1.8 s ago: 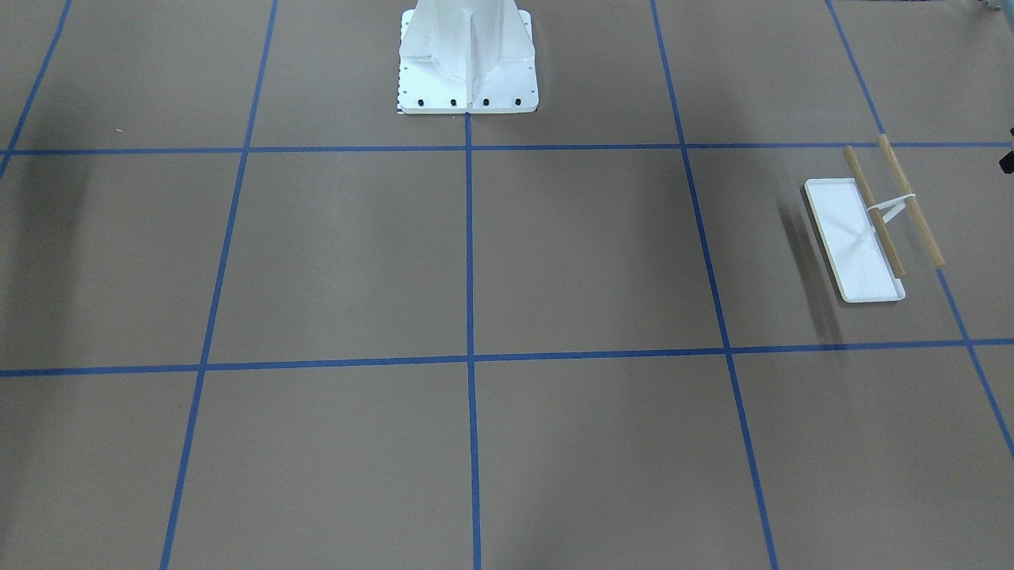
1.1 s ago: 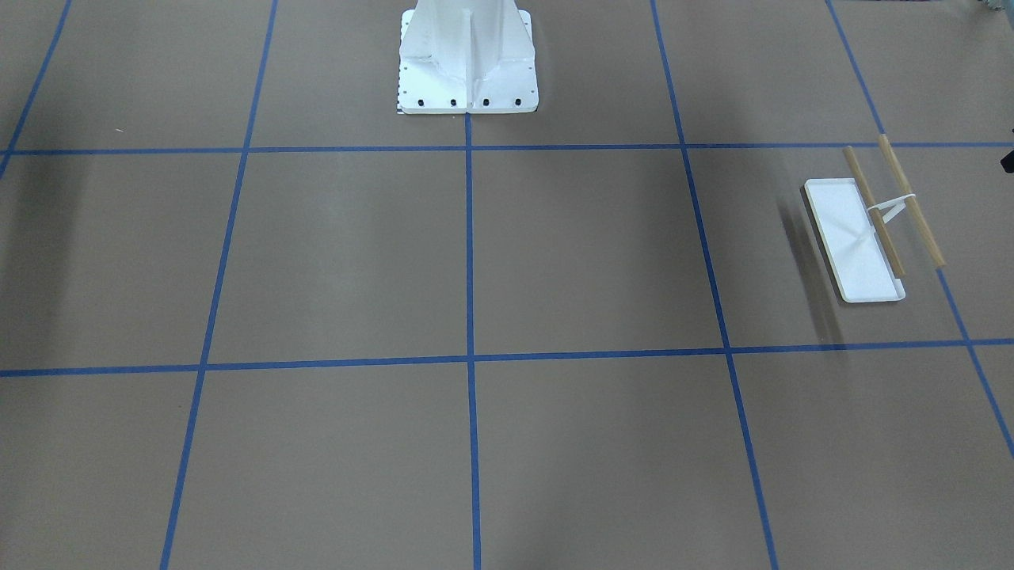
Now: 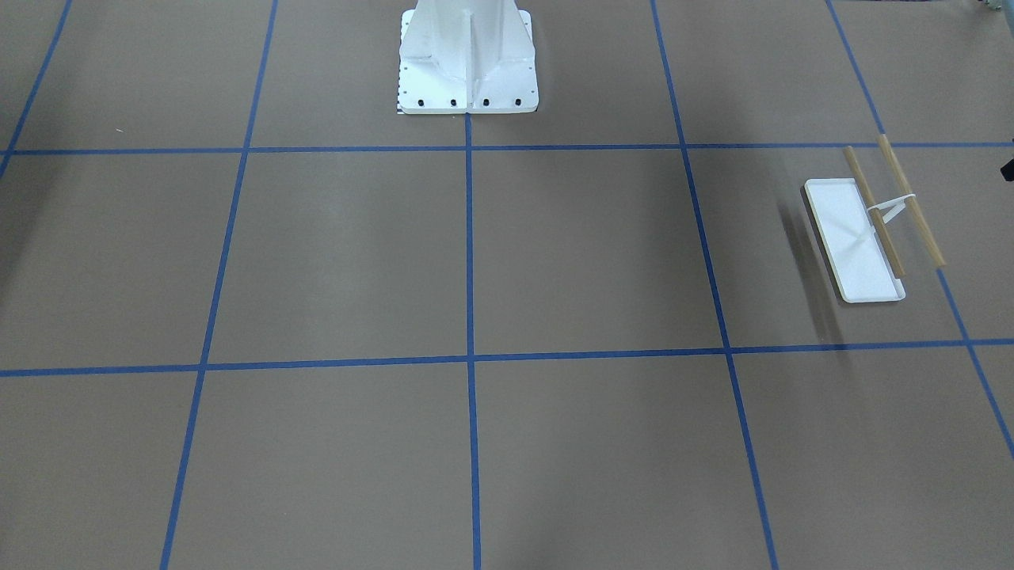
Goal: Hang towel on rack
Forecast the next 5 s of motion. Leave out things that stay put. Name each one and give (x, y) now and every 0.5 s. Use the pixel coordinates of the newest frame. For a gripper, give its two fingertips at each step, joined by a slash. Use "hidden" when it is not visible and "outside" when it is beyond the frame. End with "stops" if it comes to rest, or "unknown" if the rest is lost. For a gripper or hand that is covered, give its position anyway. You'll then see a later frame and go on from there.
robot's left gripper: outside/(994, 174) outside/(993, 175) outside/(994, 176) outside/(994, 177) outside/(995, 178) outside/(995, 178) outside/(994, 177) outside/(994, 177) outside/(994, 176) outside/(987, 177) outside/(974, 196)

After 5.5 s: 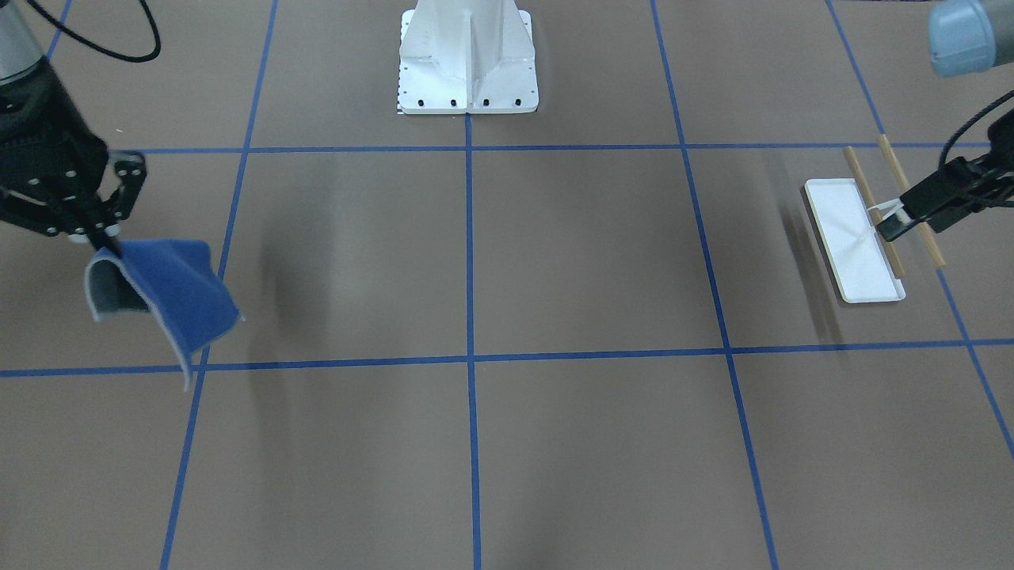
blue and grey towel: (166, 295) (286, 260) (405, 225) (482, 203) (508, 198) (523, 194) (525, 182) (525, 172) (522, 166) (518, 160) (517, 158)
robot's left gripper: (918, 223)/(875, 230) (802, 208)/(765, 228) (684, 172)/(642, 194) (607, 142)/(560, 164) (589, 137)/(540, 158) (584, 140)/(534, 160) (579, 141)/(530, 161) (575, 143)/(532, 161) (555, 153)/(546, 157) stops
robot's right gripper: (120, 254)/(118, 254) (291, 197)/(289, 197) (412, 162)/(411, 163) (492, 146)/(490, 146) (515, 145)/(514, 146) (522, 138)/(521, 139) (529, 127)/(528, 128) (525, 114)/(524, 114) (525, 106)/(524, 107) stops

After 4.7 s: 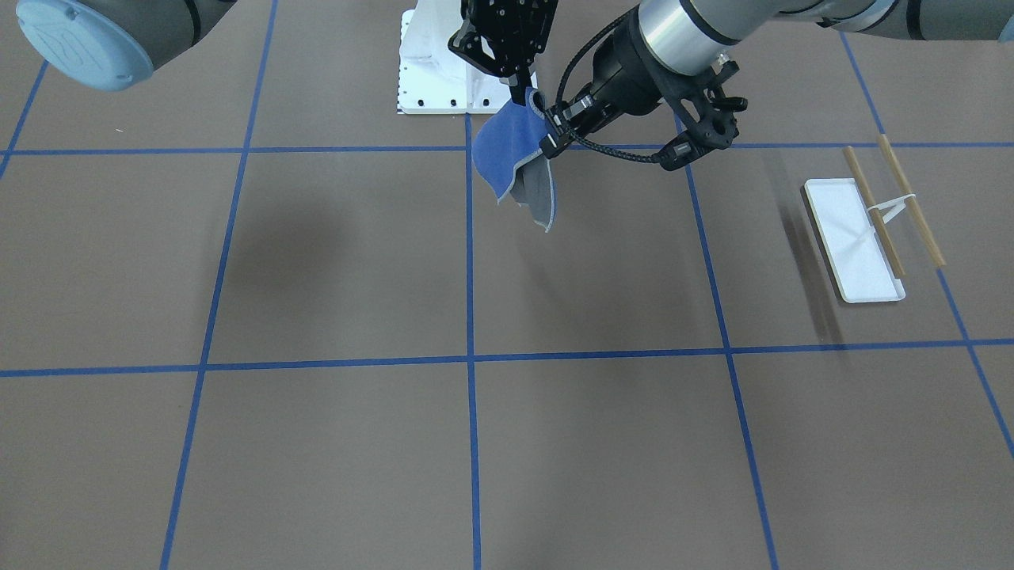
blue and grey towel: (517, 158) (517, 158) (517, 157) (519, 156) (522, 155) (546, 162) (571, 170) (595, 177) (740, 194) (820, 195) (887, 199)
robot's left gripper: (551, 152)/(551, 152) (568, 151)/(545, 161) (585, 139)/(538, 160) (567, 142)/(540, 154) (564, 140)/(539, 151) (551, 143)/(550, 144) (568, 141)/(567, 141) (647, 149)/(646, 149) (759, 156)/(758, 156) (857, 157)/(856, 157) (929, 167)/(927, 167)
robot's right gripper: (526, 103)/(525, 103) (524, 100)/(523, 100) (526, 98)/(525, 99) (528, 96)/(527, 97) (530, 96)/(529, 96) (530, 95)/(529, 96) (506, 85)/(494, 94) (438, 68)/(379, 100) (352, 120)/(273, 145) (252, 199)/(162, 212) (226, 225)/(135, 238)

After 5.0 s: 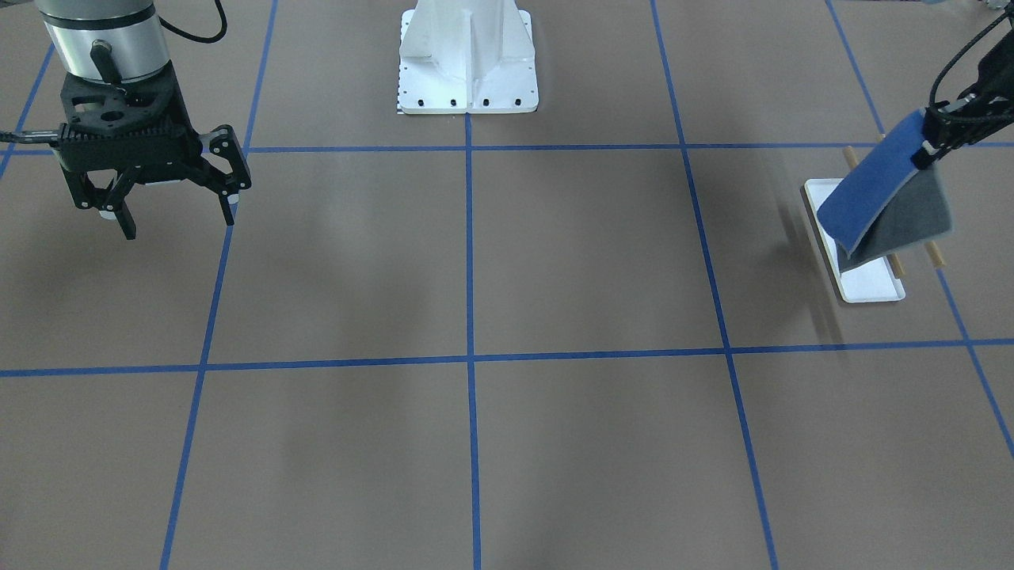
blue and grey towel: (884, 198) (922, 207) (924, 216) (900, 226) (884, 233) stops
robot's left gripper: (924, 166)/(923, 166) (978, 178)/(976, 178) (991, 188)/(989, 188) (1001, 185)/(983, 188) outside/(1011, 181) outside outside outside outside outside outside
robot's right gripper: (226, 225)/(136, 238) (221, 228)/(129, 241) (213, 229)/(119, 242) (200, 227)/(104, 241) (140, 239)/(37, 255) outside outside outside outside outside outside

